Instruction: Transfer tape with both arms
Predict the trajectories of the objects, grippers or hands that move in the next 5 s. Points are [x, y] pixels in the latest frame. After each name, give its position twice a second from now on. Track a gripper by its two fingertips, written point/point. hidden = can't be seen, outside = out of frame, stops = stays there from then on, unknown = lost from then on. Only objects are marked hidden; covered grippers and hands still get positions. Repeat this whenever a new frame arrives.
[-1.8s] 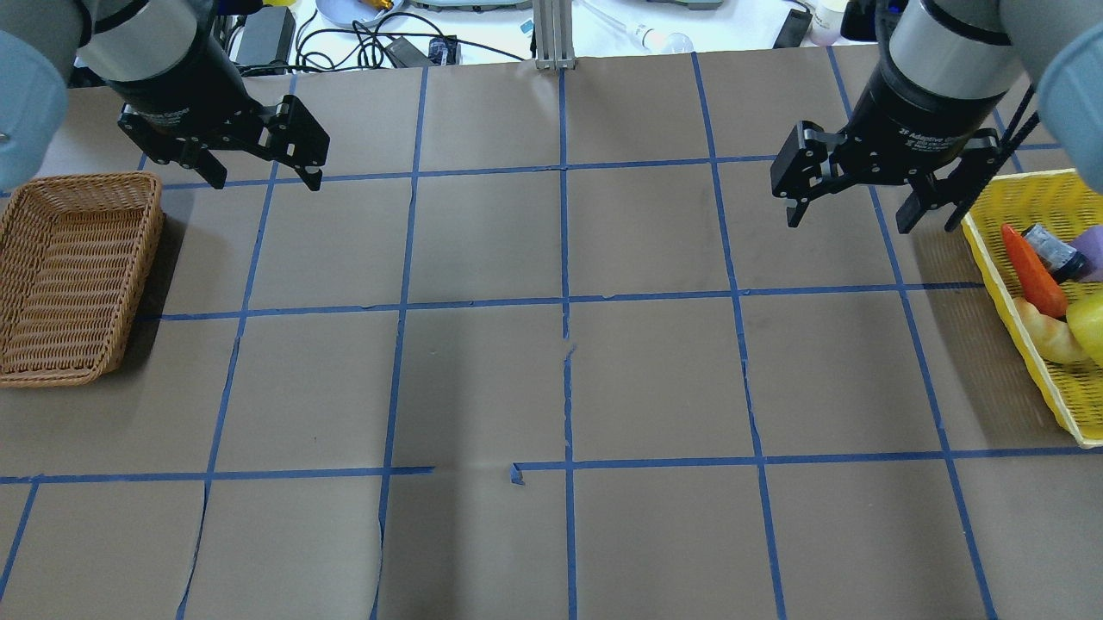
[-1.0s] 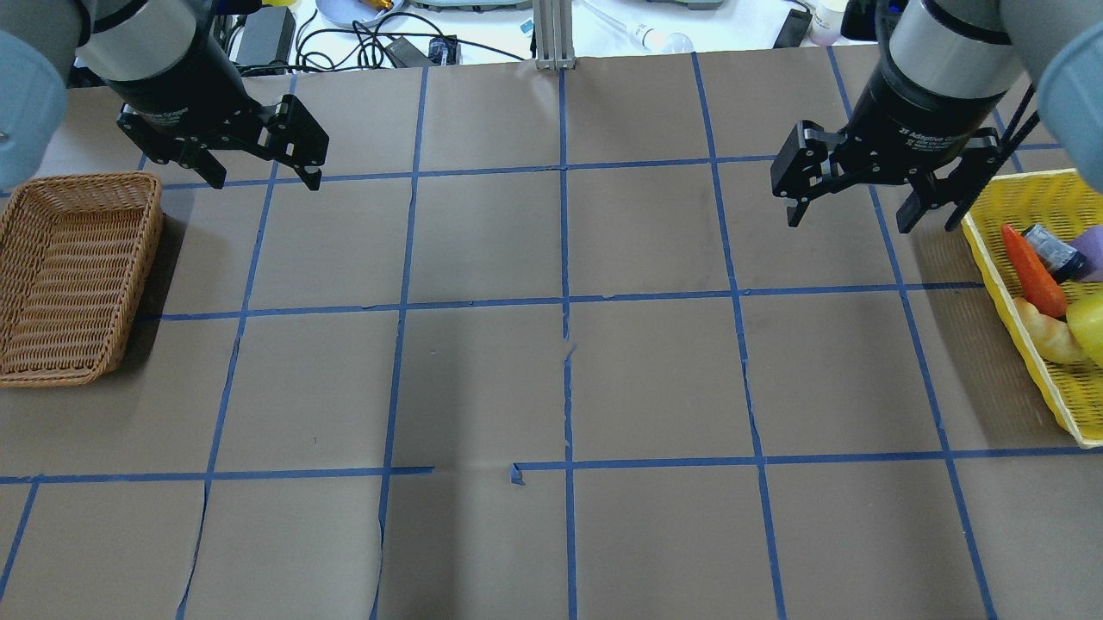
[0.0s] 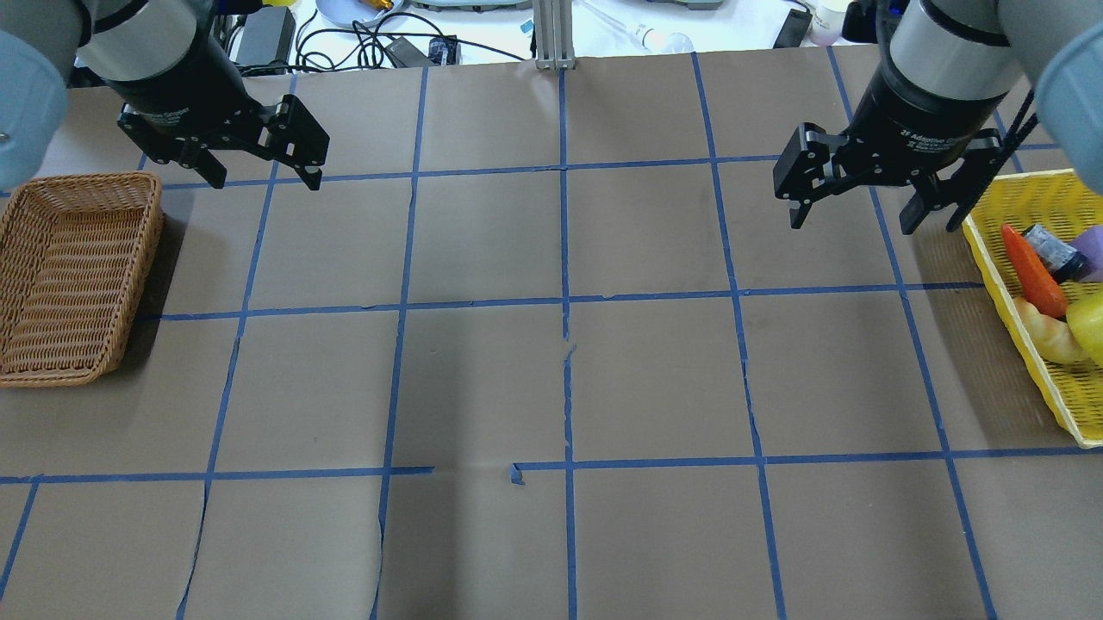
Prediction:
robot's right gripper: [798, 221]/[900, 226] [798, 221]/[900, 227] [798, 222]/[899, 227] [799, 222]/[900, 227] [796, 222]/[897, 228] [800, 220]/[901, 225] [880, 211]/[977, 207] [1067, 238]/outside outside outside [1085, 329]/outside

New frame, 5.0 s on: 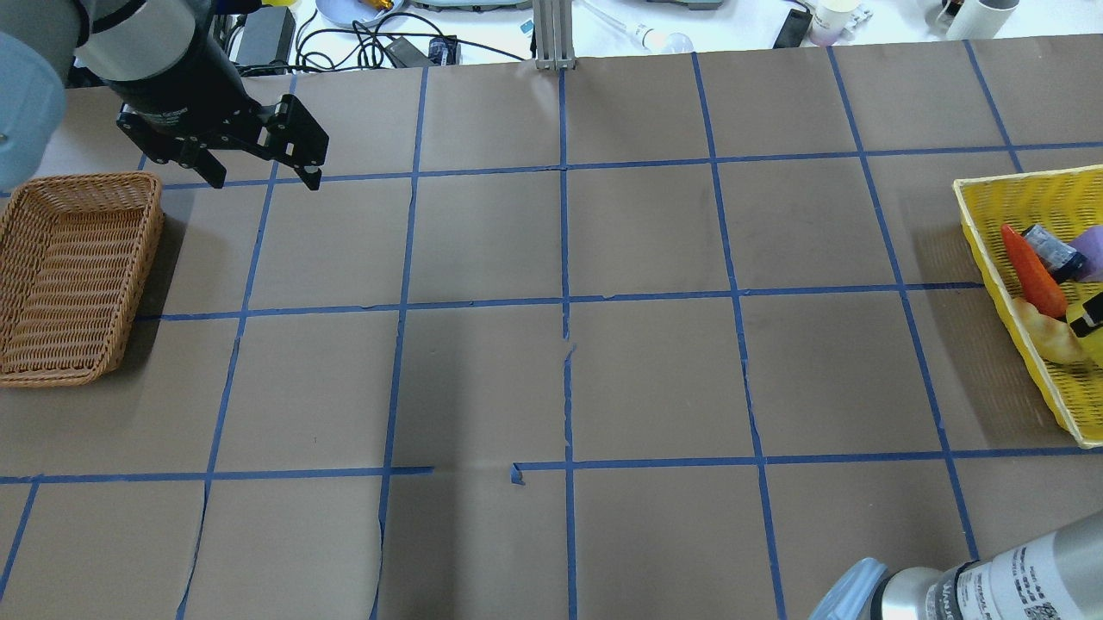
yellow tape roll: [1101, 329] hidden hidden [1019, 249] [842, 234] [674, 262] [592, 283] [570, 294] stops
robot's left gripper: [226, 182]/[314, 182] [226, 183]/[314, 183] [224, 182]/[313, 182] [224, 181]/[312, 181] [223, 180]/[311, 180] [223, 180]/[311, 181] [222, 178]/[310, 179] [221, 178]/[310, 179] [222, 177]/[310, 177] [242, 187]/[329, 181] [359, 202]/[435, 196]
robot's right gripper: [1084, 328]/outside outside outside [972, 240]/[989, 239] [784, 226]/[802, 227] [623, 250]/[638, 253] [552, 272]/[566, 275] [535, 286]/[548, 290] [517, 267]/[564, 280] [567, 221]/[634, 236] [713, 195]/[792, 201]

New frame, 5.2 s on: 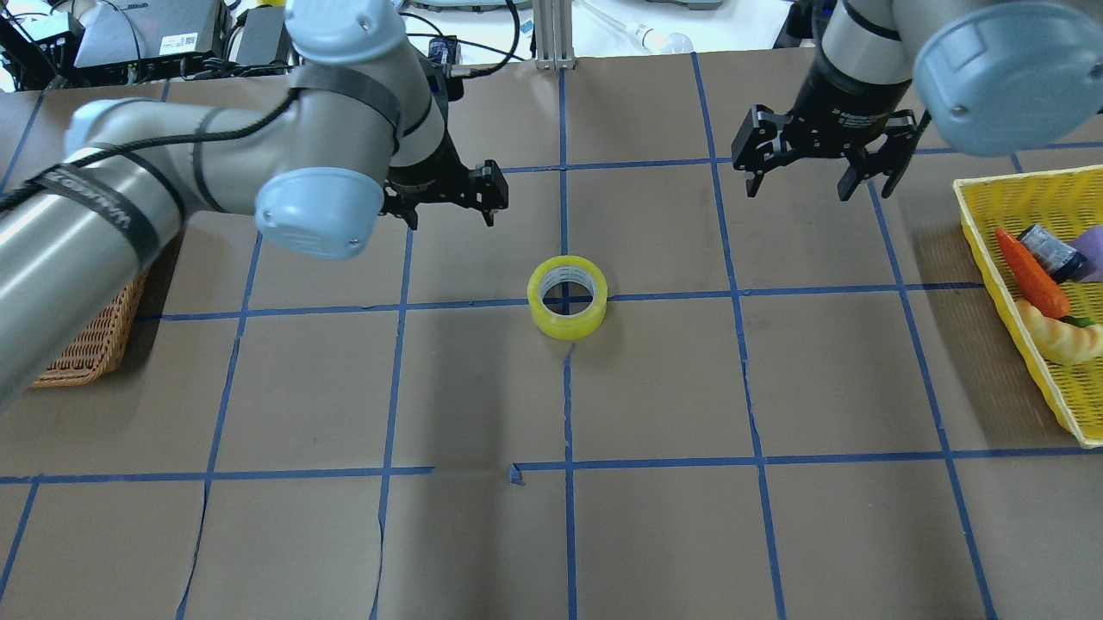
yellow tape roll: [567, 296] [566, 297] [564, 298] [562, 290] [456, 226] [293, 213] [94, 235] [39, 254] [60, 270] [68, 275] [69, 276]
robot's left gripper: [419, 223]/[488, 218] [488, 265]/[550, 264] [510, 293]/[553, 292] [526, 292]/[540, 292] [449, 227]/[464, 226] [229, 207]/[244, 207] [11, 240]/[26, 242] [2, 253]/[15, 255] [25, 263]/[38, 265] outside/[32, 244] [26, 157]/[94, 163]
robot's right gripper: [754, 190]/[839, 193] [777, 196]/[867, 198] [775, 200]/[866, 201] [775, 200]/[865, 201] [775, 200]/[866, 202] [775, 202]/[865, 204] [774, 207]/[863, 209] stops

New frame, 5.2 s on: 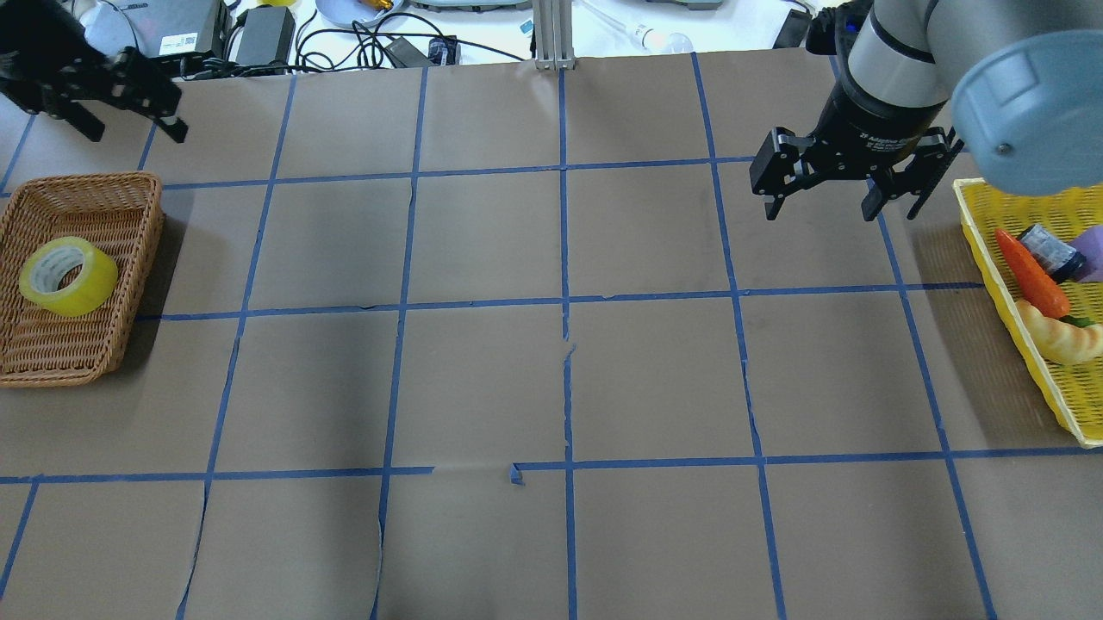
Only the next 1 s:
robot's left gripper: [101, 139]/[179, 139] [210, 173]/[298, 169] [219, 192]/[307, 186]

